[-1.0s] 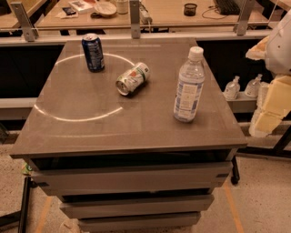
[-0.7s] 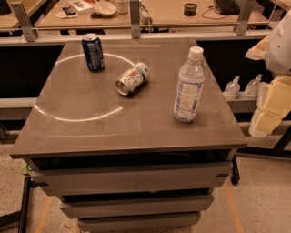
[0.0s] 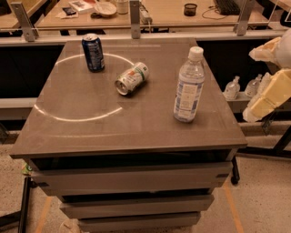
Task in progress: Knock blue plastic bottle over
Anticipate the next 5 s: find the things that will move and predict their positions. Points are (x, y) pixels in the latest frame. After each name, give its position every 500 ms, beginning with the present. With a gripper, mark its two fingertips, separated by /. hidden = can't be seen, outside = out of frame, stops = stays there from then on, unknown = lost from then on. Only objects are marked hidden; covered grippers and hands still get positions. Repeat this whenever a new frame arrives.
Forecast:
clear plastic water bottle with blue label: (189, 87) (189, 87) (189, 87) (189, 87) (189, 87) (189, 87) (189, 87) (189, 87) (189, 86) (189, 72) (191, 51)
robot gripper: (246, 117)/(251, 54) (234, 115)/(242, 58) (216, 116)/(225, 63) (213, 116)/(223, 63) (206, 116)/(217, 65) (197, 115)/(209, 68) (190, 115)/(202, 71) (183, 115)/(195, 73) (175, 103)/(183, 82) (176, 88)/(183, 71) (181, 70)/(182, 54)

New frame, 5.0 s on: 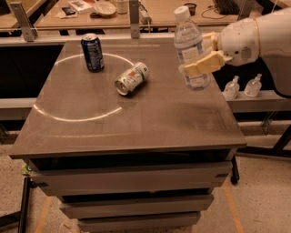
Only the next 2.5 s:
clear plastic water bottle with blue label: (191, 51) (183, 46) (182, 54) (185, 74) (182, 87) (178, 94)
robot gripper: (181, 70)/(182, 54) (181, 64)/(178, 48) (184, 71)/(179, 53) (188, 90)/(182, 72) (186, 102)/(179, 85) (183, 109)/(176, 91)

